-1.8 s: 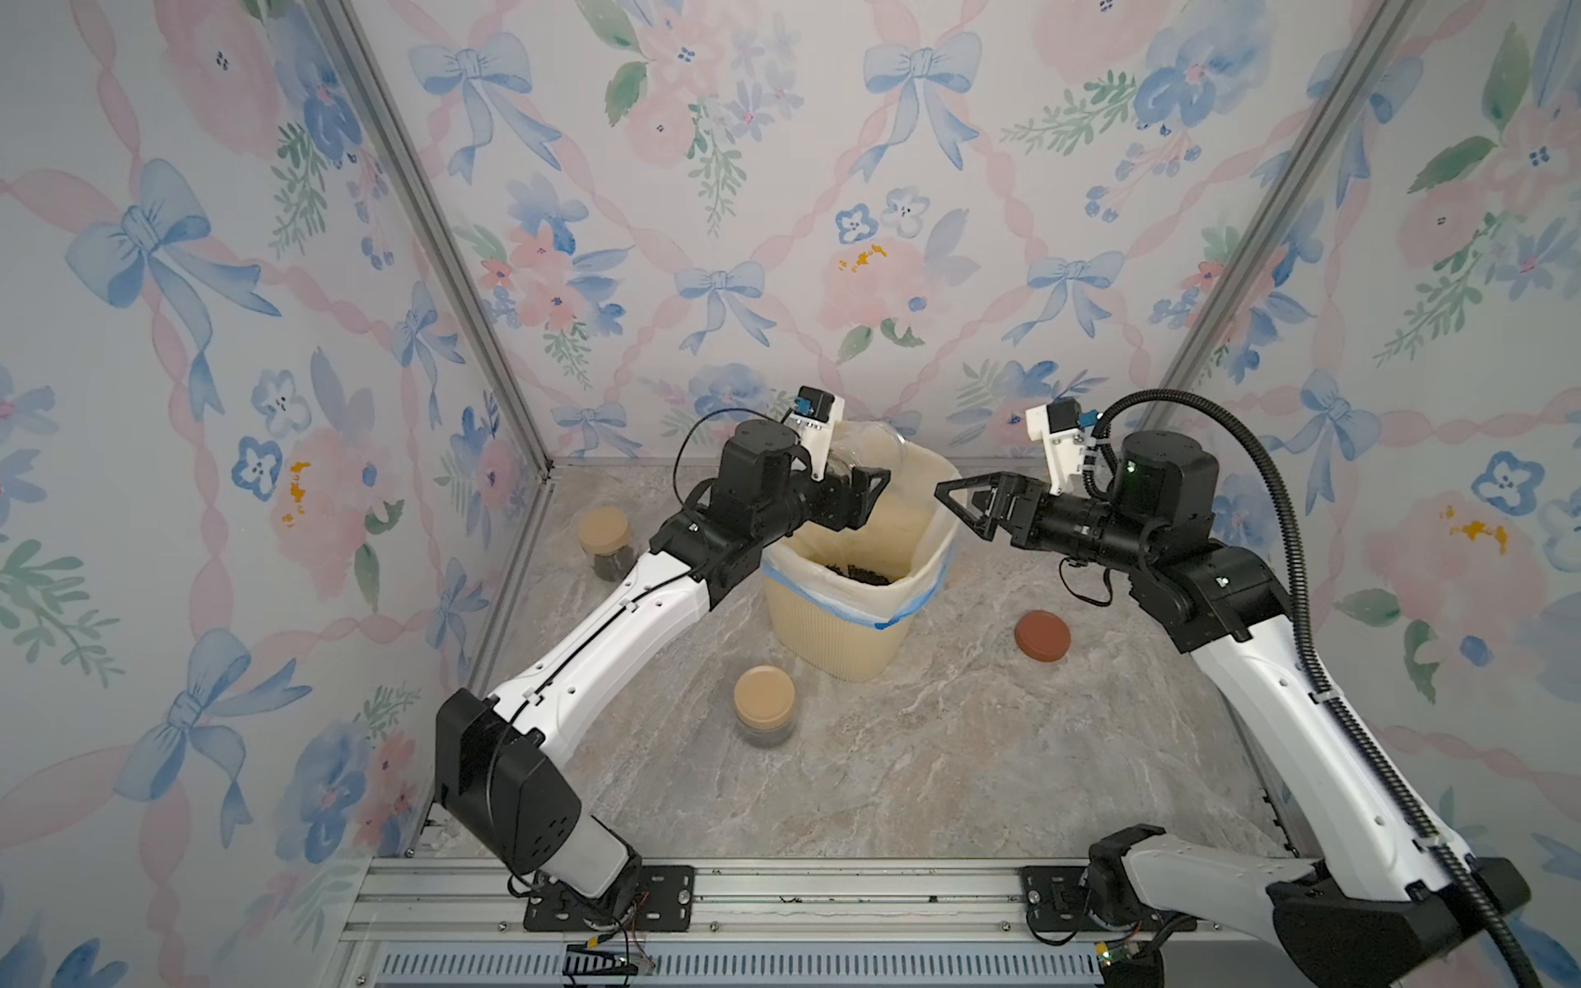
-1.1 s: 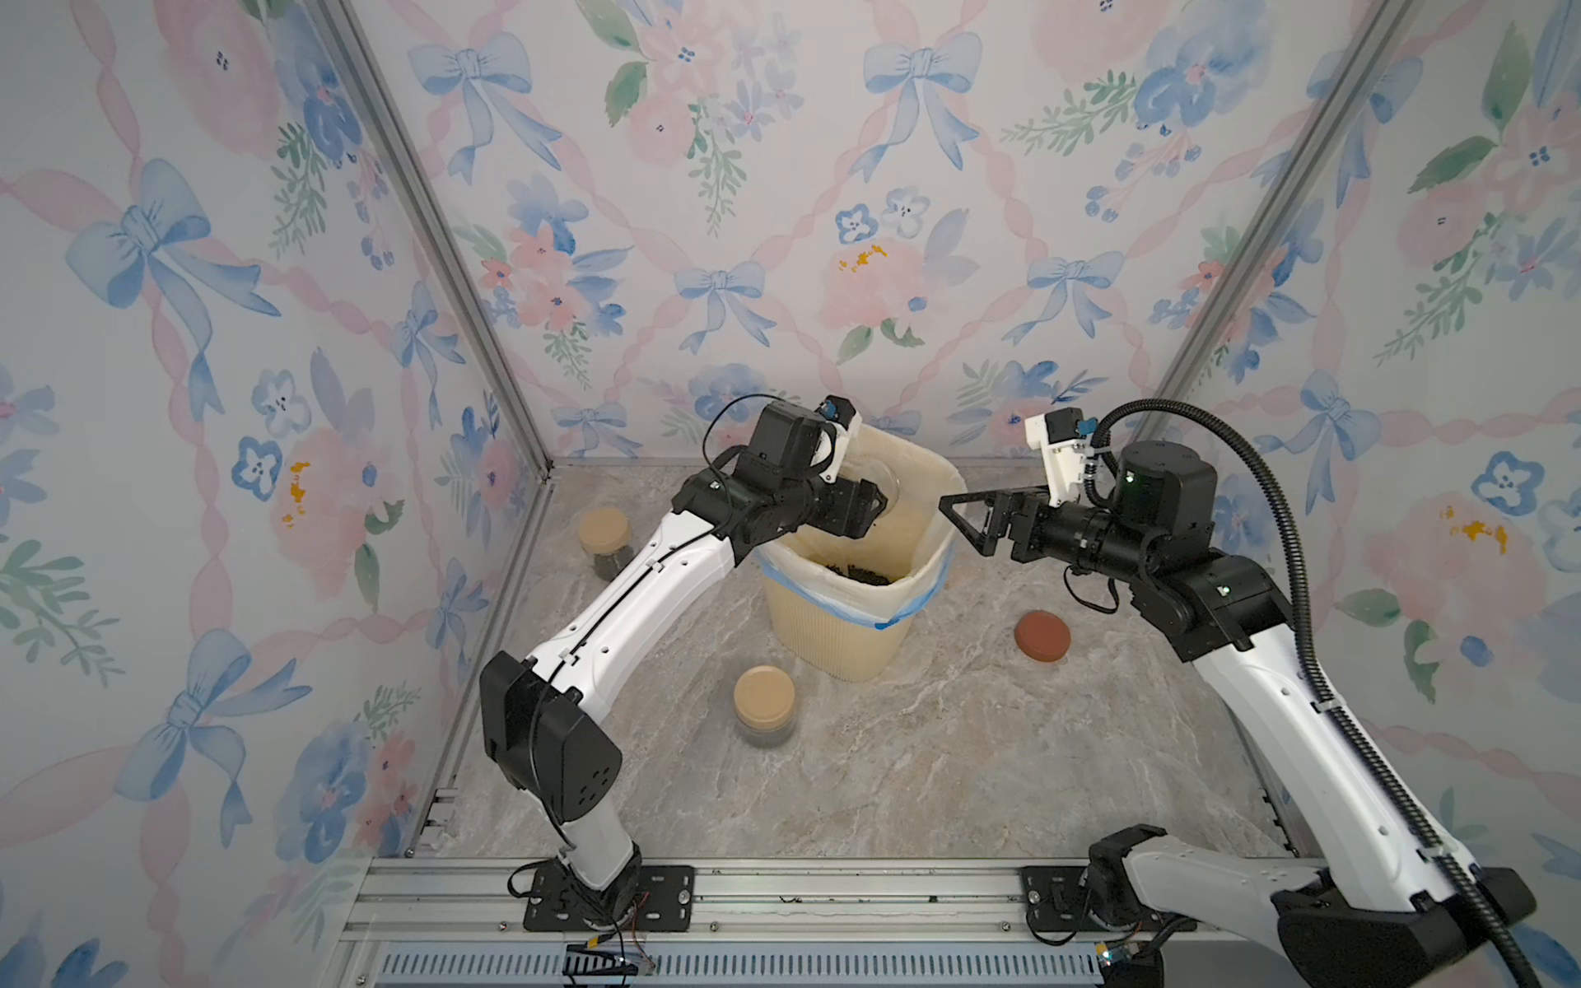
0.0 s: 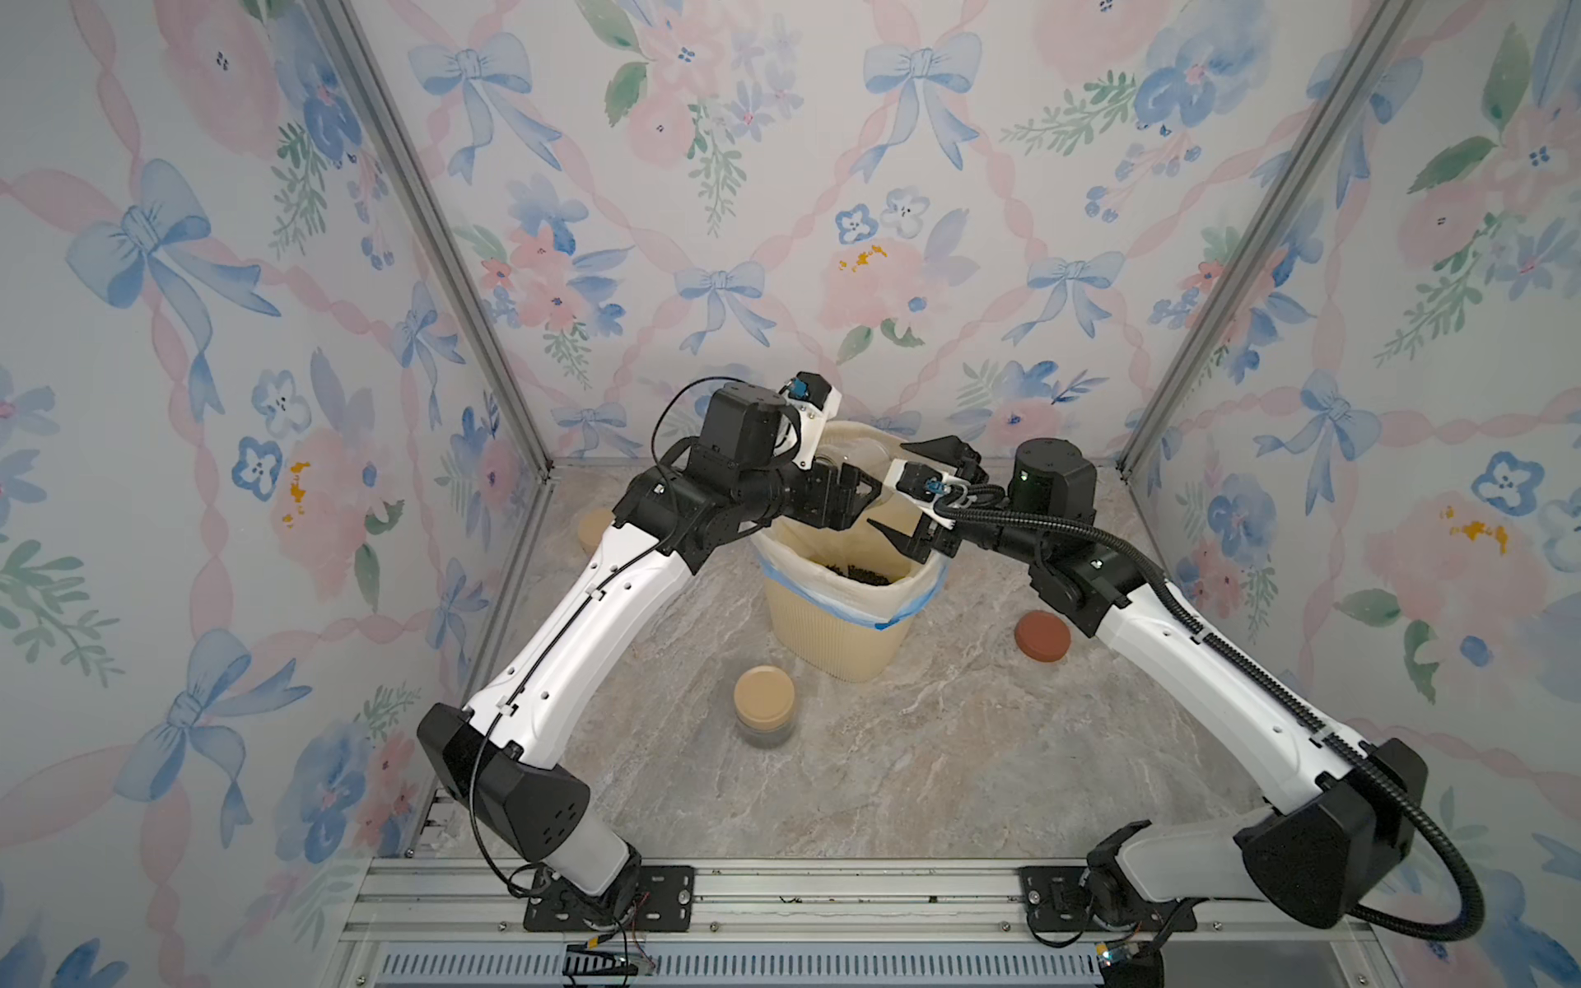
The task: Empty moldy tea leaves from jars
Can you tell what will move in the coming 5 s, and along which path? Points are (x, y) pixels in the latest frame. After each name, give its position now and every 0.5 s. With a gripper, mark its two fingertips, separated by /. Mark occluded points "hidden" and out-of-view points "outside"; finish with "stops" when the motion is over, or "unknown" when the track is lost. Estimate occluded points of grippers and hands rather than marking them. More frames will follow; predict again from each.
robot's left gripper: (822, 472)/(875, 488) (822, 477)/(874, 492) (826, 482)/(877, 497) (827, 489)/(877, 505) (823, 488)/(873, 505) (819, 488)/(869, 505) (816, 485)/(875, 505) (815, 481)/(875, 502) (814, 474)/(874, 496) (797, 453)/(861, 478) (768, 436)/(836, 464)
robot's right gripper: (869, 520)/(900, 448) (854, 518)/(880, 443) (845, 524)/(864, 448) (844, 529)/(856, 453) (839, 528)/(850, 456) (835, 526)/(848, 461) (836, 527)/(851, 461) (836, 526)/(852, 460) (850, 521)/(871, 457) (852, 512)/(877, 450) (848, 502)/(879, 444)

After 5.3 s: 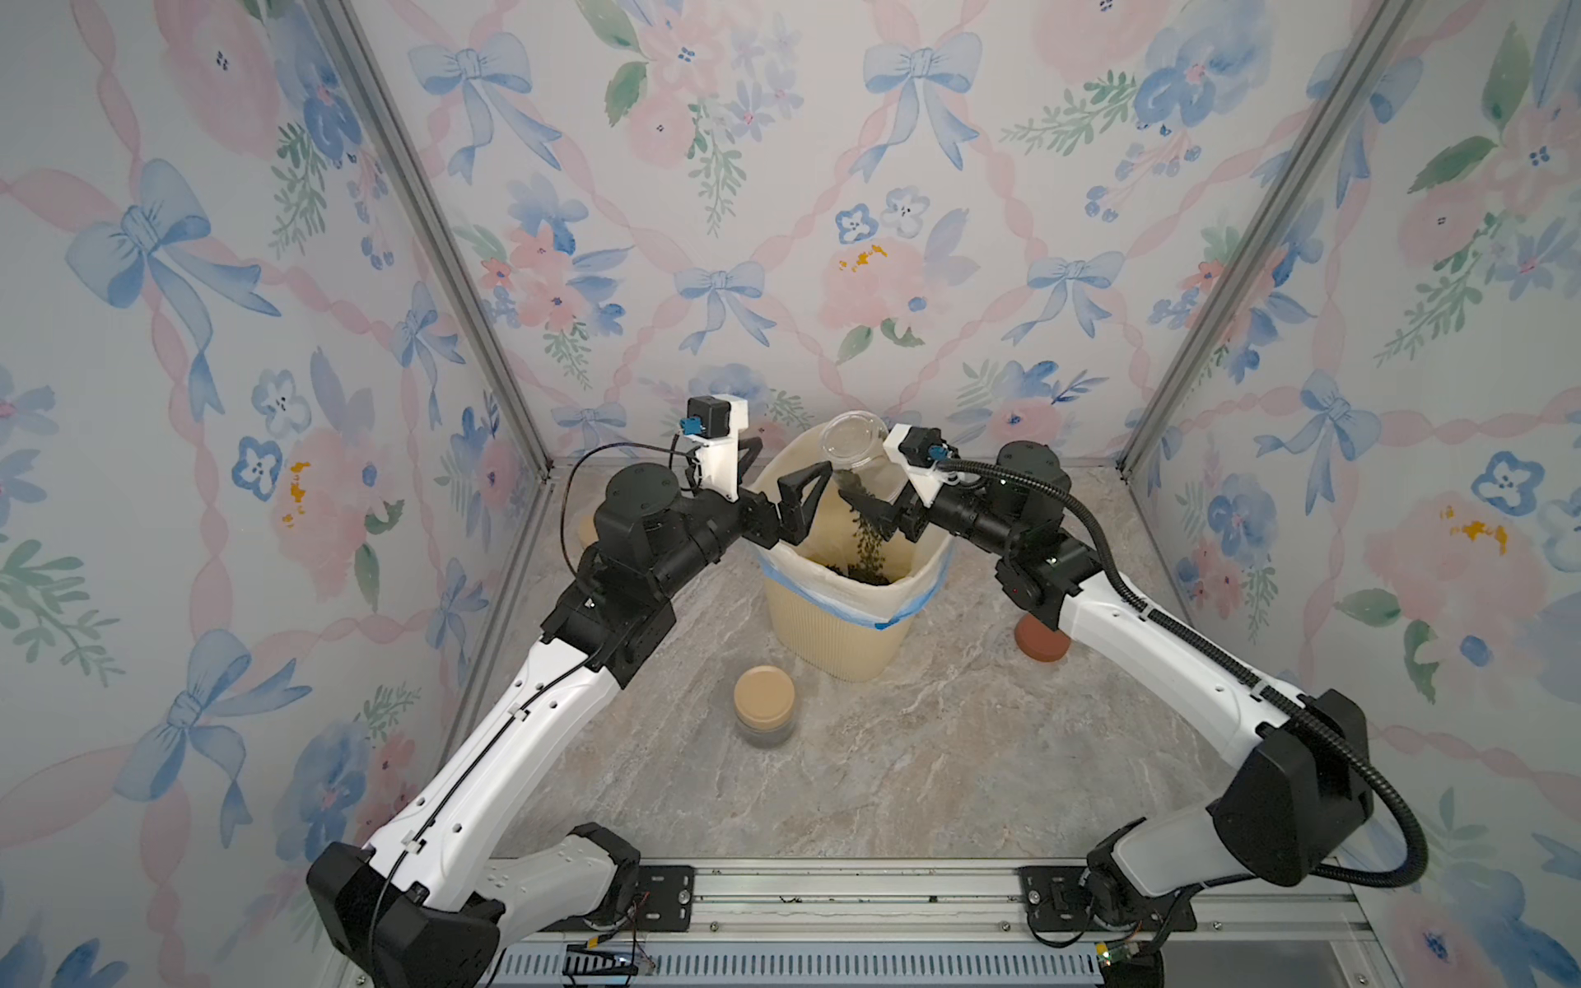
clear glass jar: (862, 457) (865, 425) (863, 424) (857, 439) (857, 443) (859, 448) (861, 453) (866, 454) (872, 454) (865, 478) (852, 487)
robot's left gripper: (761, 443)/(827, 467) (753, 444)/(816, 466) (758, 444)/(818, 467) (803, 448)/(854, 474) (822, 432)/(869, 462) (844, 432)/(889, 461) (851, 429)/(897, 460) (858, 430)/(897, 458) (867, 427)/(905, 453) (855, 439)/(900, 454) (856, 464)/(901, 471)
robot's right gripper: (841, 490)/(876, 437) (844, 447)/(879, 413) (834, 454)/(867, 423) (837, 464)/(871, 429) (841, 474)/(876, 435) (842, 482)/(878, 442) (837, 492)/(873, 451) (840, 492)/(877, 451) (845, 500)/(888, 453) (894, 544)/(940, 491) (913, 559)/(963, 507)

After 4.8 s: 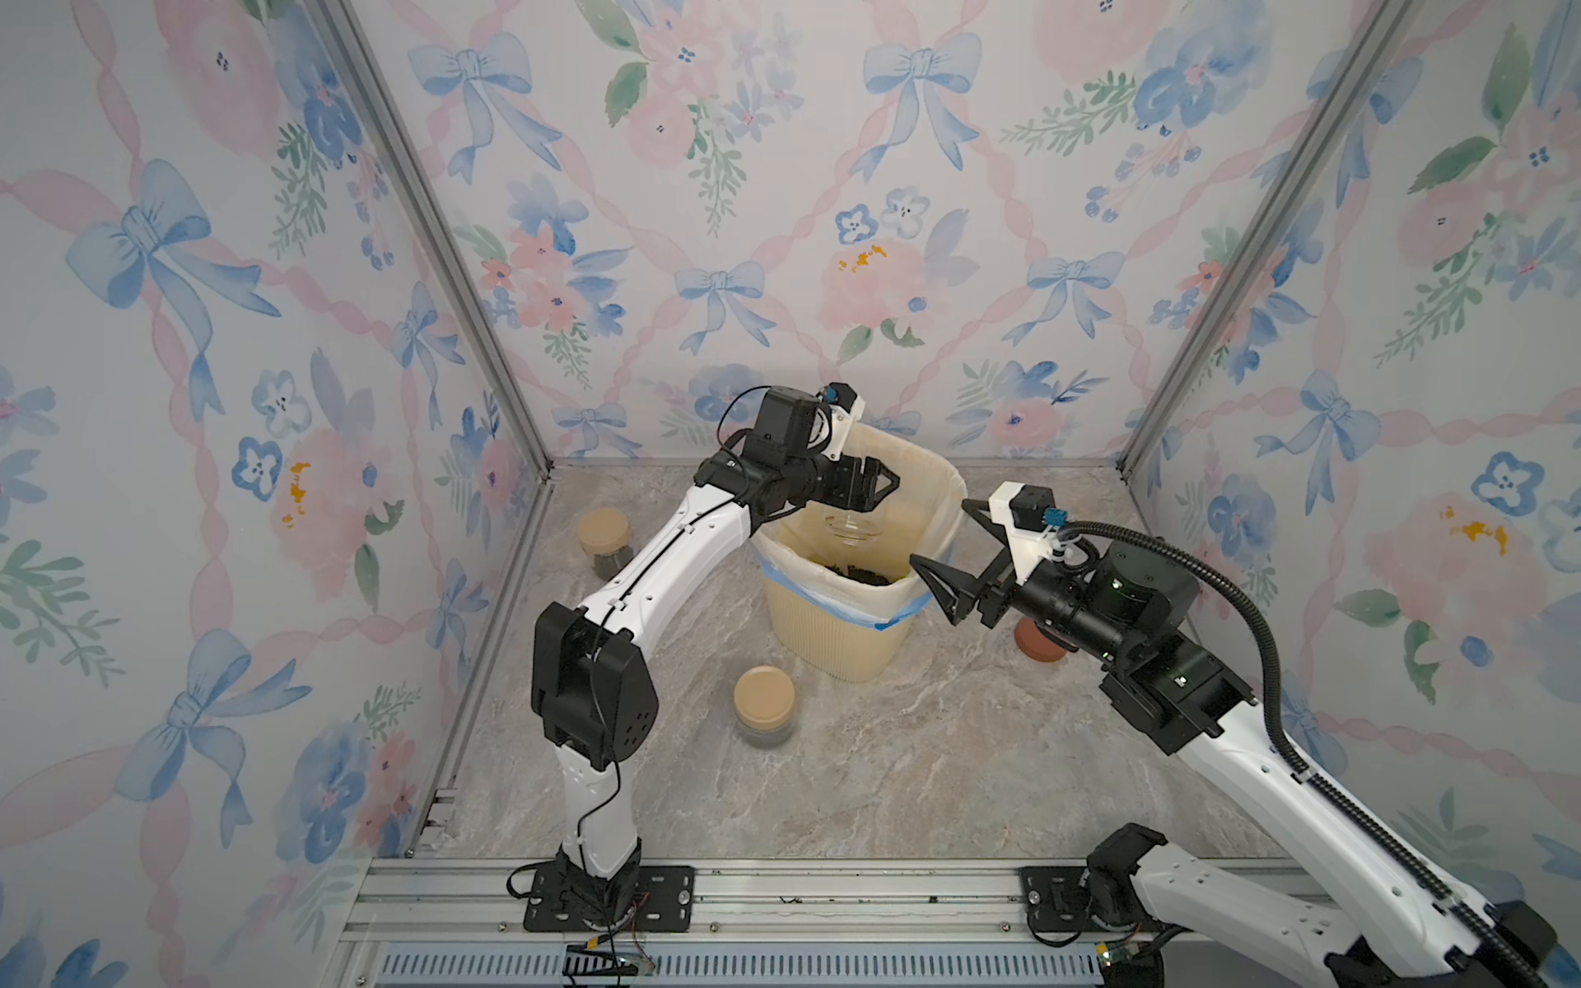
clear glass jar: (855, 501) (852, 468) (862, 453) (875, 450) (890, 454) (898, 455) (880, 444) (855, 435) (855, 443) stops
robot's left gripper: (850, 471)/(895, 481) (844, 439)/(886, 432) (844, 429)/(879, 409) (858, 382)/(907, 406) (915, 386)/(949, 450) (892, 383)/(935, 438) (864, 396)/(918, 413) (828, 399)/(868, 376) (836, 426)/(861, 385) (835, 435)/(856, 389) (843, 446)/(863, 401)
robot's right gripper: (911, 558)/(961, 506) (913, 564)/(963, 513) (926, 569)/(979, 517) (933, 586)/(985, 534) (943, 600)/(995, 549) (941, 600)/(993, 550) (924, 557)/(978, 513) (901, 512)/(955, 473) (855, 501)/(907, 453) (833, 484)/(892, 438) (828, 472)/(888, 426)

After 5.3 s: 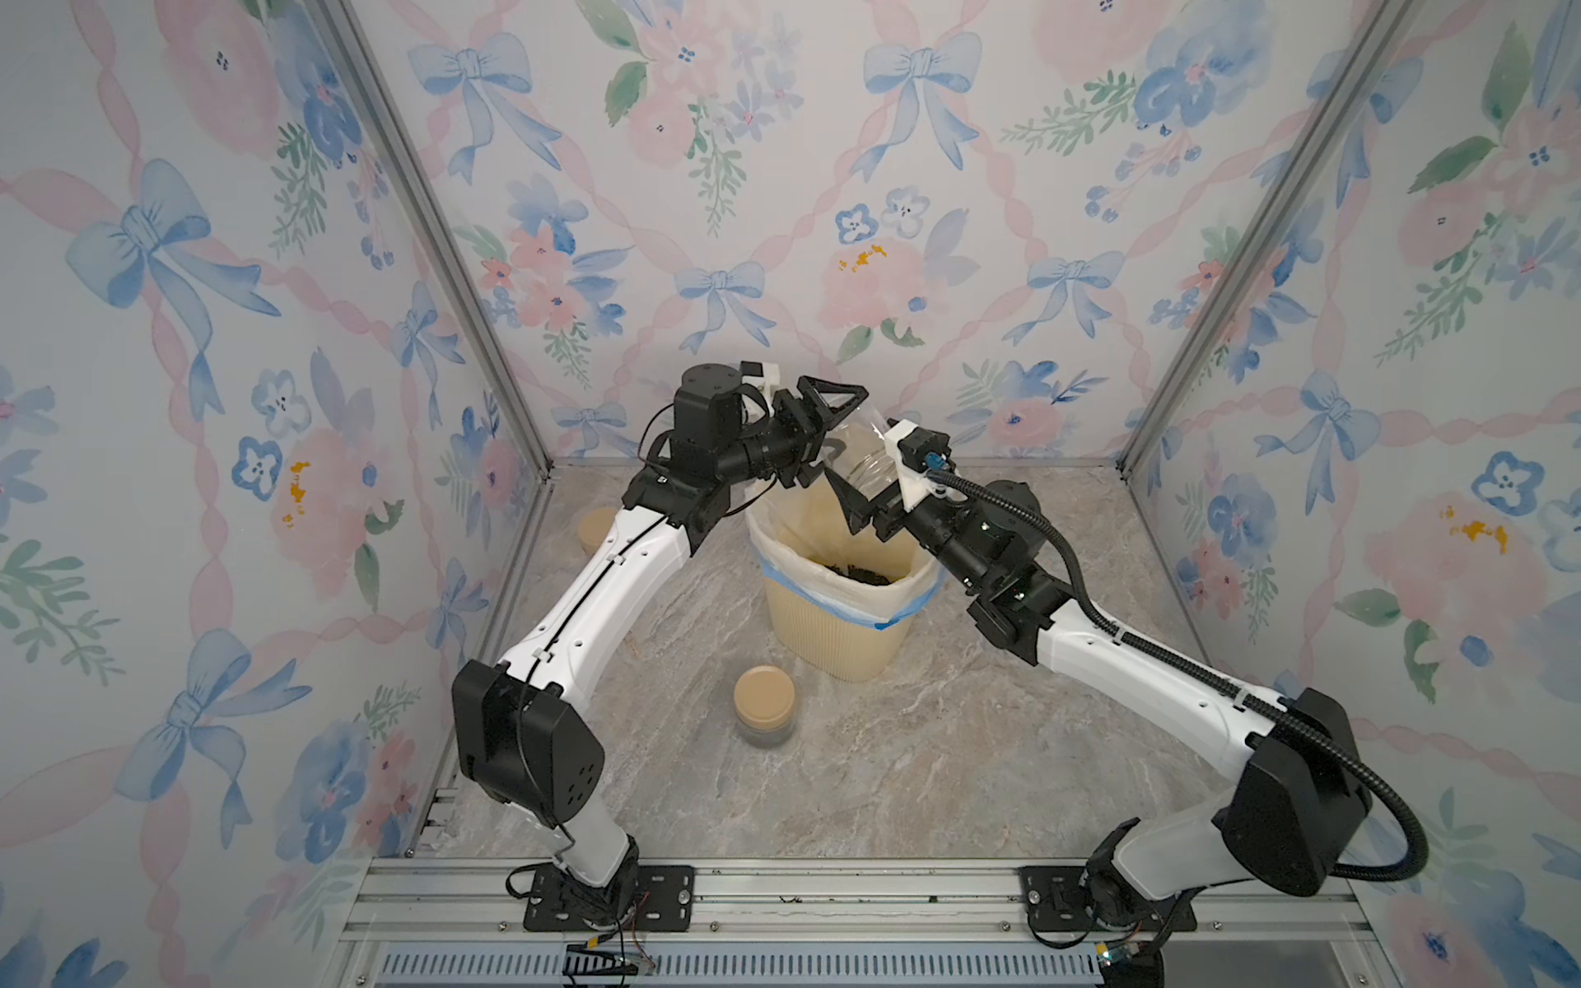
clear glass jar: (860, 452) (860, 452) (861, 452) (862, 452) (869, 450) (881, 448) (933, 435) (1020, 441) (1073, 481) (1070, 502) hidden
robot's left gripper: (844, 442)/(863, 396) (847, 446)/(866, 401) (849, 449)/(868, 403) (850, 450)/(868, 396) (820, 430)/(835, 377) (750, 405)/(756, 354) (720, 427)/(726, 381) (715, 449)/(725, 406) (692, 495)/(715, 463) (684, 535)/(712, 507) (685, 541)/(714, 515)
robot's right gripper: (826, 471)/(886, 424) (825, 471)/(885, 425) (830, 470)/(881, 428) (831, 474)/(881, 432) (843, 470)/(893, 431) (855, 470)/(905, 433) (895, 459)/(948, 427) (998, 442)/(1060, 421) (1054, 500)/(1114, 497) (1037, 523)/(1089, 526) (1021, 516)/(1070, 524)

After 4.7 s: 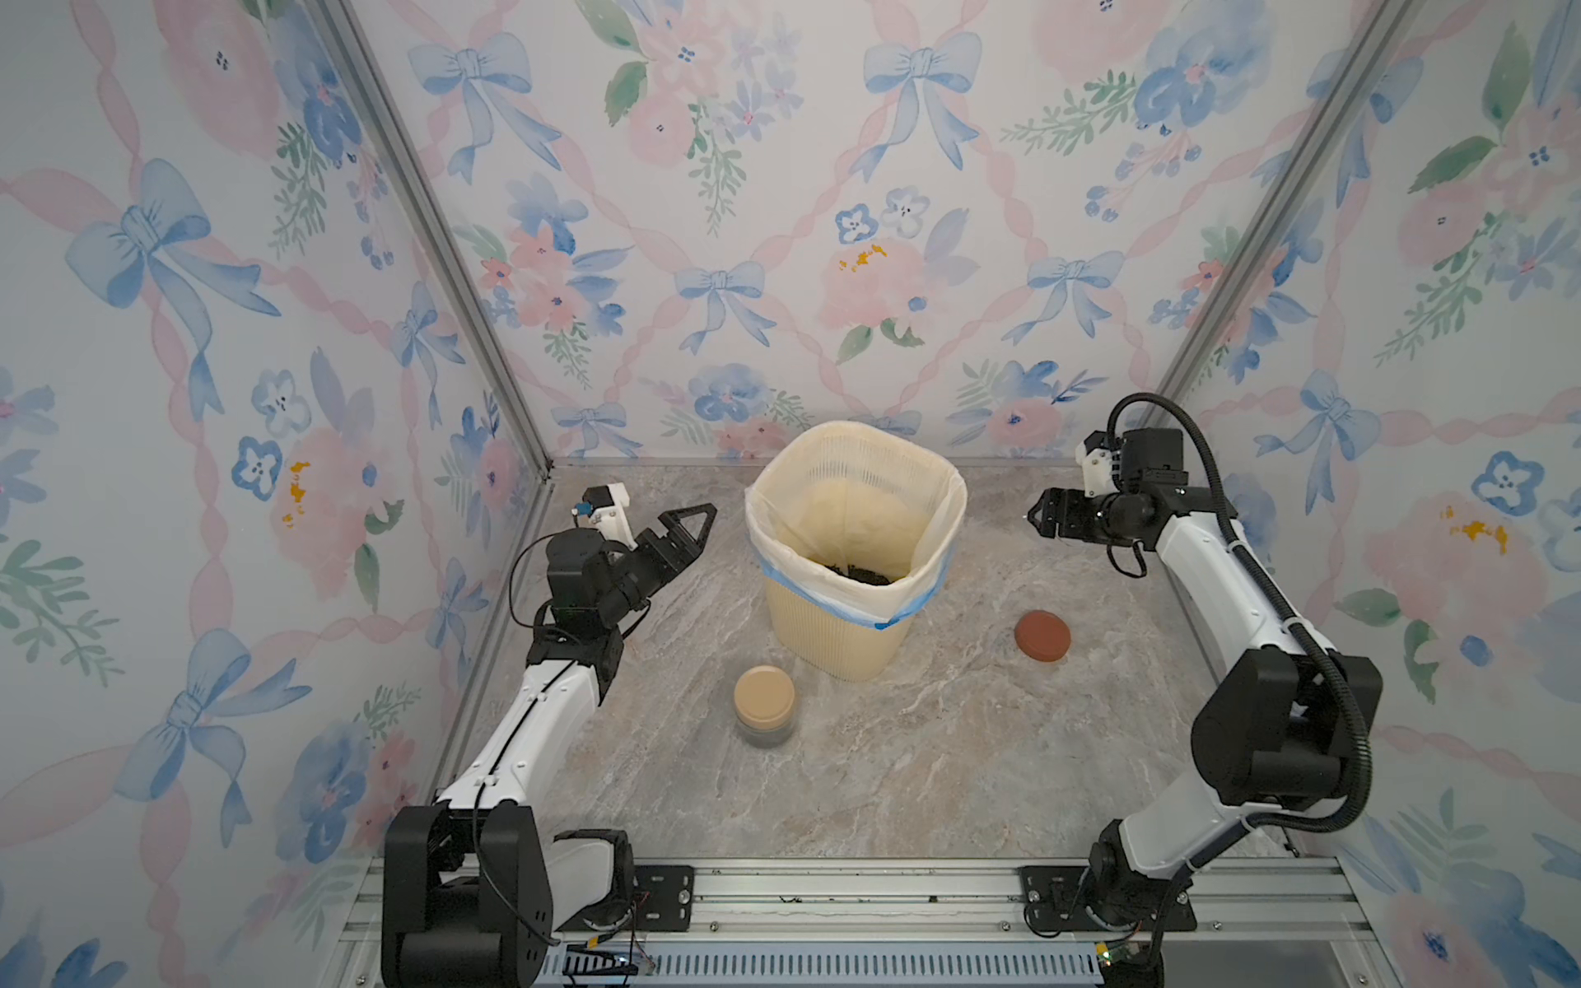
robot's left gripper: (684, 538)/(712, 511) (681, 545)/(712, 519) (682, 546)/(712, 520) (682, 548)/(712, 522) (683, 550)/(713, 523) (683, 554)/(713, 527) (684, 555)/(714, 529) (684, 555)/(714, 529) (684, 555)/(713, 528) (646, 541)/(681, 510) (647, 562)/(687, 528)
robot's right gripper: (1032, 516)/(1083, 522) (1016, 508)/(1065, 516) (1004, 515)/(1052, 523) (994, 534)/(1042, 542) (995, 537)/(1043, 545) (994, 538)/(1042, 546) (992, 548)/(1041, 555) (992, 548)/(1041, 556) (987, 542)/(1040, 555) (1005, 513)/(1061, 531) (998, 521)/(1057, 543)

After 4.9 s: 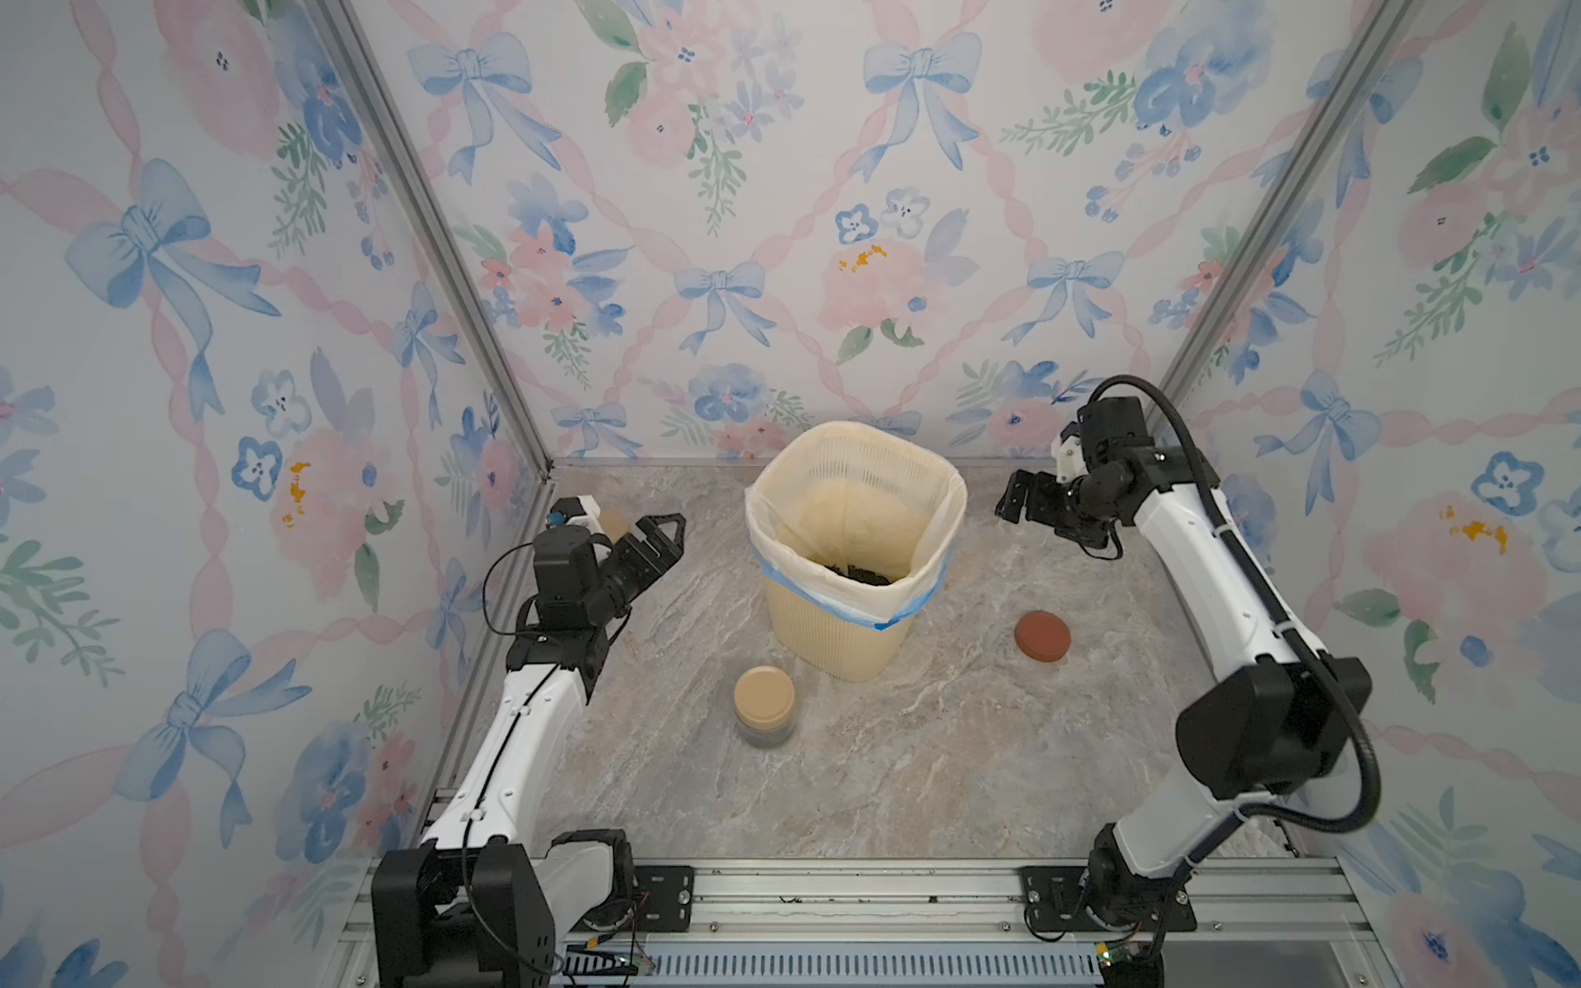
tea jar with tan lid: (766, 706) (766, 706) (766, 706) (766, 706) (766, 706) (766, 706) (766, 706) (768, 709) (770, 711) (793, 718) (821, 722)
robot's left gripper: (643, 555)/(680, 520) (686, 611)/(734, 586) (745, 697)/(804, 688) (739, 694)/(806, 688) (729, 696)/(798, 695) (731, 696)/(799, 698) (733, 700)/(799, 703) (735, 707)/(796, 710) (740, 707)/(797, 712) (760, 711)/(815, 718) (797, 707)/(849, 717)
robot's right gripper: (1000, 511)/(1059, 530) (983, 564)/(1043, 583) (989, 609)/(1051, 628) (994, 636)/(1056, 653) (989, 636)/(1050, 652) (987, 642)/(1047, 658) (988, 644)/(1047, 660) (987, 647)/(1046, 664) (988, 645)/(1046, 661) (967, 677)/(1020, 663) (950, 762)/(987, 708)

